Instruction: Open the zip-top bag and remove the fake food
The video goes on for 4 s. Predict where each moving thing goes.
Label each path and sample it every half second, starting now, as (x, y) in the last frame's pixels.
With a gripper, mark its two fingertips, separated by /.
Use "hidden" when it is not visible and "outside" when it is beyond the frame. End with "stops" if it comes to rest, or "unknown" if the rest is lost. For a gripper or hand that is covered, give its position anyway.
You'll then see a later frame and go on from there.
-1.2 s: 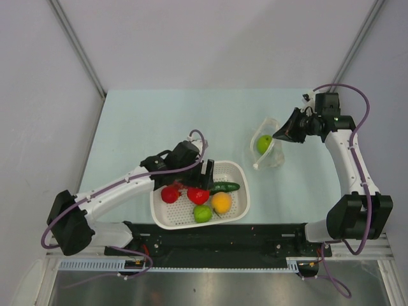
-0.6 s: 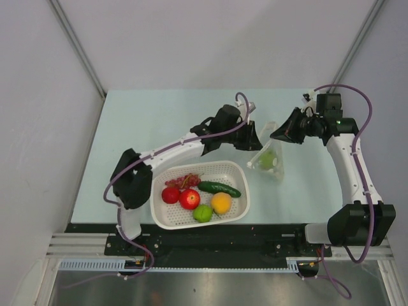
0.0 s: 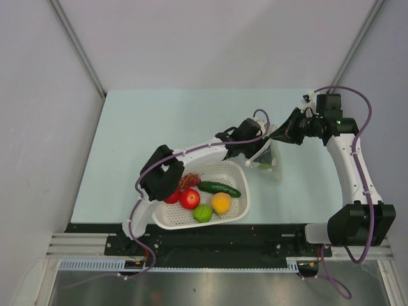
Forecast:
clear zip-top bag: (266, 156) (264, 156) (266, 158) (266, 157) (266, 156) (270, 151) (273, 145) (289, 122) (284, 101)
green apple: (266, 161) (265, 161) (268, 162) (267, 159) (264, 155) (249, 151) (224, 147) (209, 171) (206, 191)
robot's left gripper: (264, 161)/(272, 163) (255, 156)/(272, 158) (256, 158)/(273, 157) (259, 158)/(272, 157) (258, 154)/(270, 157) (253, 149)/(265, 154) (215, 148)/(226, 151) (194, 178)/(206, 181) (185, 171)/(203, 178)
robot's right gripper: (270, 136)/(270, 136) (270, 139)/(270, 139) (271, 143)/(271, 143) (274, 146)/(274, 146) (275, 143)/(275, 143) (282, 140)/(282, 140) (291, 130)/(291, 130) (298, 88)/(301, 93) (281, 91)/(296, 104)

